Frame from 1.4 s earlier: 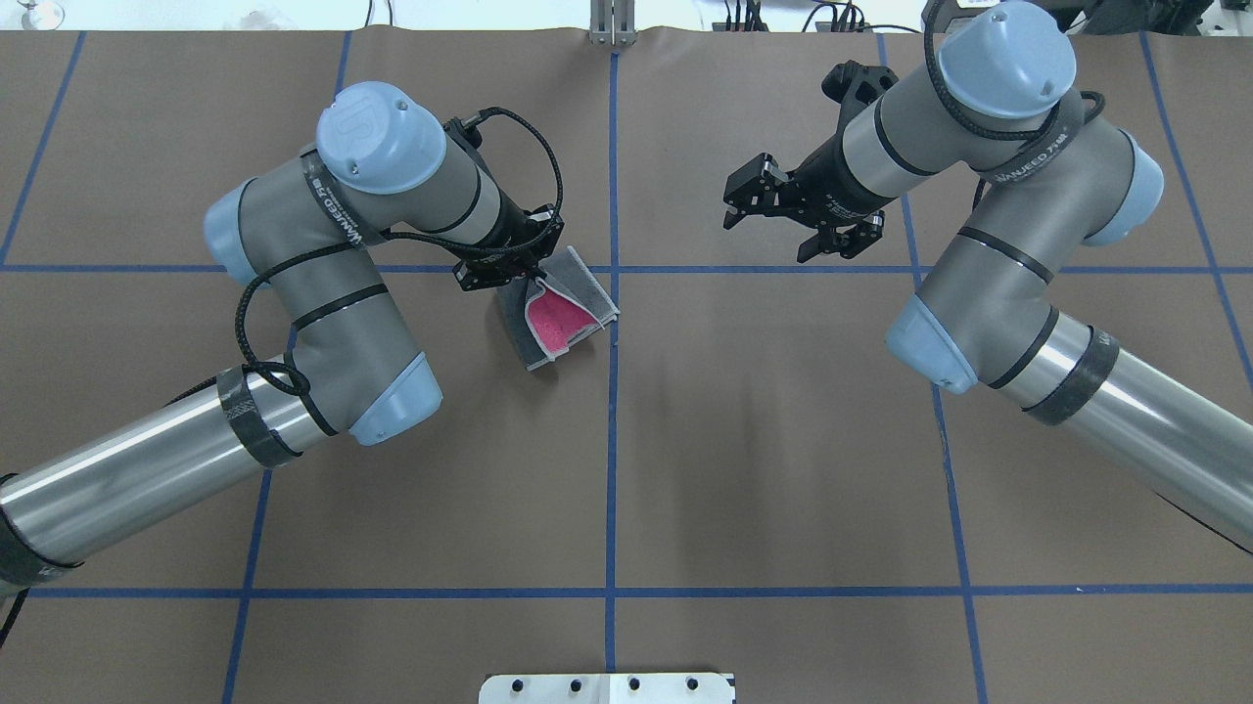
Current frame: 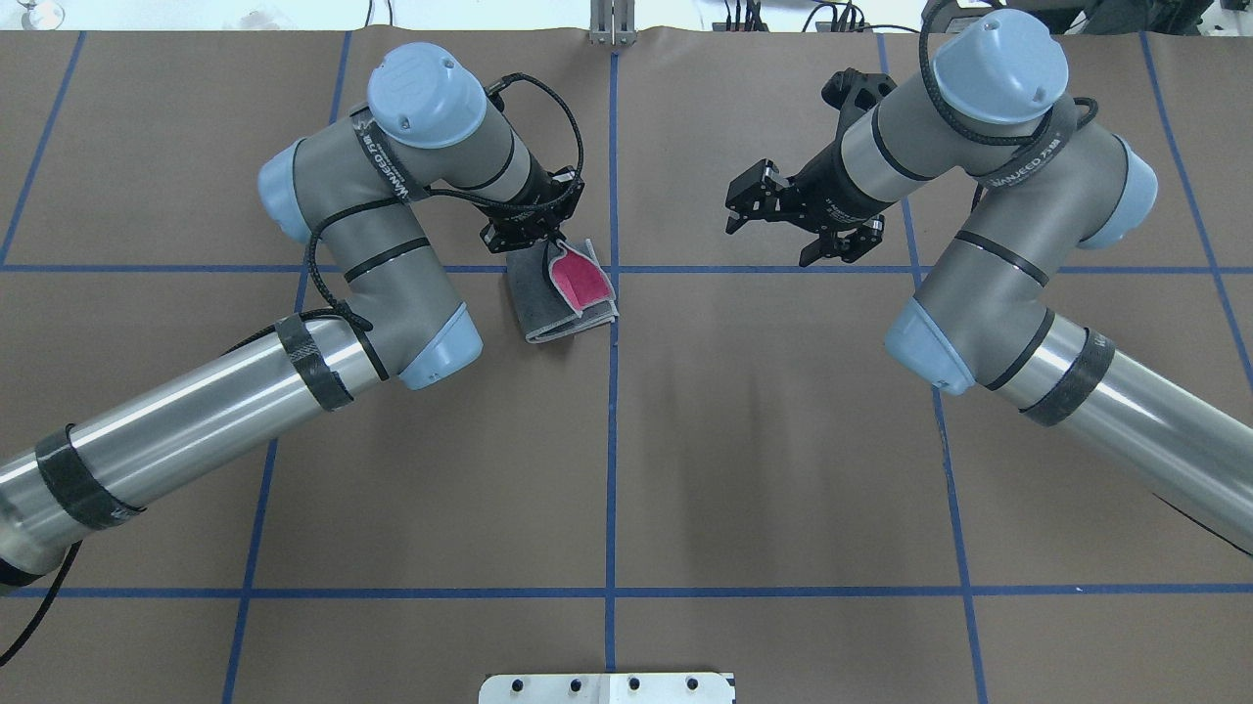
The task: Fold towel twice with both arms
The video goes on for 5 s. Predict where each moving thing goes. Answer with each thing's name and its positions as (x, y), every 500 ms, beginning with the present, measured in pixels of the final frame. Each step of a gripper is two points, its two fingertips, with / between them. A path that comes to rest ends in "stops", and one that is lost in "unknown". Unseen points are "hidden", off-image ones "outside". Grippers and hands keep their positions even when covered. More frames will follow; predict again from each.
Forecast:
robot's left gripper: (557, 238)/(558, 238) (554, 239)/(557, 238) (541, 251)/(584, 220) (545, 246)/(601, 206) (538, 245)/(594, 205) (524, 255)/(578, 217) (519, 252)/(573, 215) (526, 216)/(581, 175) (440, 169)/(498, 125) (239, 144)/(302, 111) outside/(42, 138)
robot's right gripper: (732, 229)/(798, 259) (731, 232)/(798, 261) (730, 232)/(797, 262) (730, 233)/(797, 262) (726, 234)/(793, 263) (724, 233)/(791, 263) (725, 235)/(792, 264) (720, 234)/(787, 263) (687, 237)/(755, 260) (676, 243)/(745, 257) (786, 215)/(863, 214)

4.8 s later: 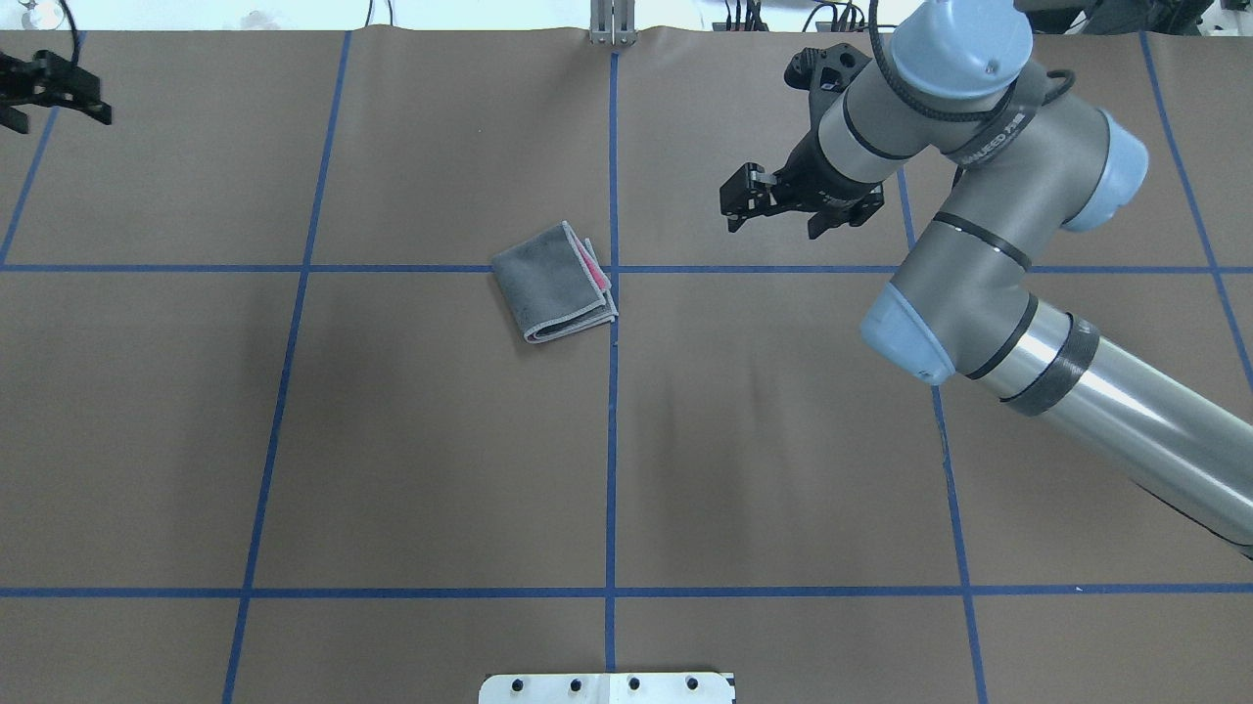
robot's left gripper: (39, 129)/(115, 121) outside outside outside outside outside outside outside outside outside outside
robot's right gripper: (734, 226)/(807, 233) (960, 193)/(1043, 176) (1171, 199)/outside outside outside outside outside outside outside stops

